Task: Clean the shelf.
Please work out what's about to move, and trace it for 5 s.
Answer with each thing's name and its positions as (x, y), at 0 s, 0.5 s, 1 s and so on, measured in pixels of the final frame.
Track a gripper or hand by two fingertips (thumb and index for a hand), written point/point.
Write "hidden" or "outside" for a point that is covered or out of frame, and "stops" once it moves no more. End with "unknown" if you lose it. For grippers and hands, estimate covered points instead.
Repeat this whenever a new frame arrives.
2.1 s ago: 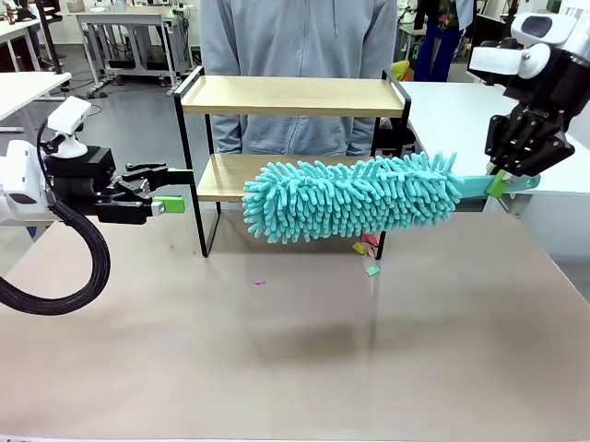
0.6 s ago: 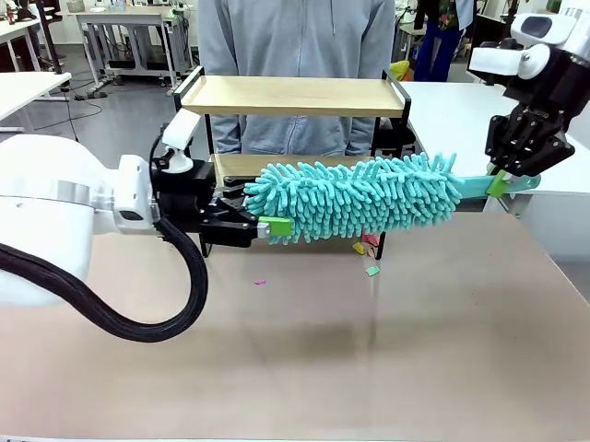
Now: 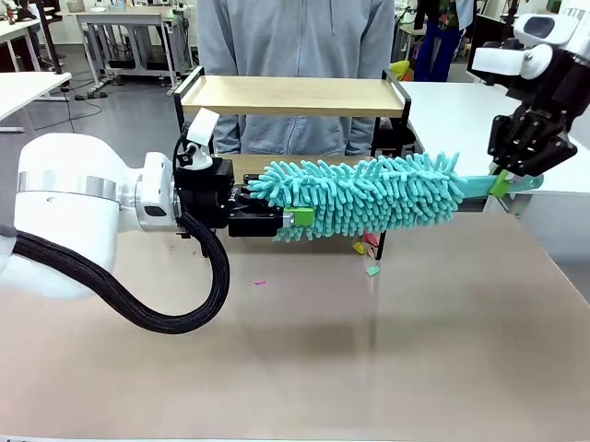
turquoise microfiber duster: (378, 194) (379, 193) (379, 193) (383, 197) (383, 198) (376, 169) (366, 132) (294, 67) (133, 6) (38, 21) (43, 54)
robot's left gripper: (322, 208)/(321, 200) (325, 206)/(325, 203) (326, 206)/(326, 201) (324, 208)/(324, 202) (325, 209)/(324, 203) (325, 209)/(324, 203) (320, 194)/(319, 189) (268, 45)/(265, 42) outside outside (21, 88)/(14, 89)
robot's right gripper: (487, 192)/(492, 195) (488, 192)/(493, 195) (488, 192)/(493, 196) (484, 180)/(499, 190) (534, 92)/(566, 114) outside outside stops

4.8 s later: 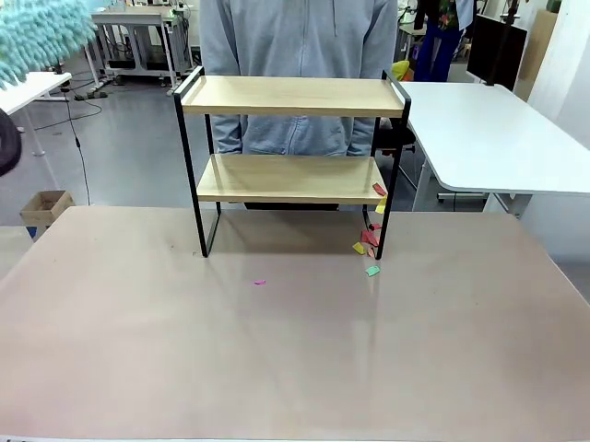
turquoise microfiber duster: (37, 36) (52, 82) (67, 128) (67, 128) (67, 128) (68, 128) (69, 131) (71, 133) (73, 134) (77, 132) (71, 131)
human hand: outside outside outside outside (159, 169)/(167, 183) (108, 101)/(118, 121) (109, 101)/(121, 120) (110, 100)/(123, 118) stops
robot's left gripper: outside (55, 133)/(48, 134) (56, 141)/(50, 142) (56, 141)/(49, 142) (56, 141)/(49, 142) (56, 141)/(49, 142) (61, 141)/(41, 144) (47, 121)/(21, 128) outside outside outside

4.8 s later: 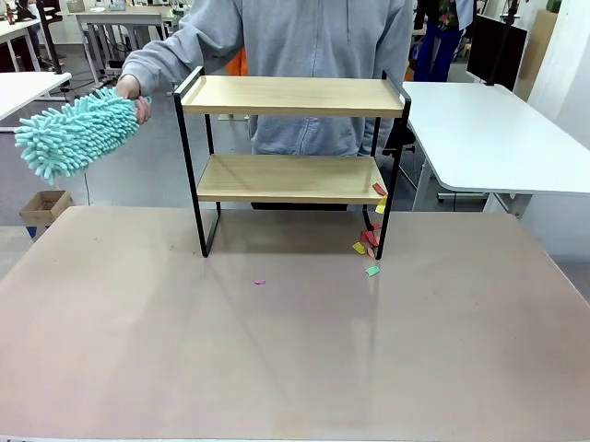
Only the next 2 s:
turquoise microfiber duster: (79, 131) (59, 131) (70, 170) hidden hidden
human hand: (121, 98)/(135, 115) (104, 103)/(117, 121) (102, 140)/(110, 146) outside outside

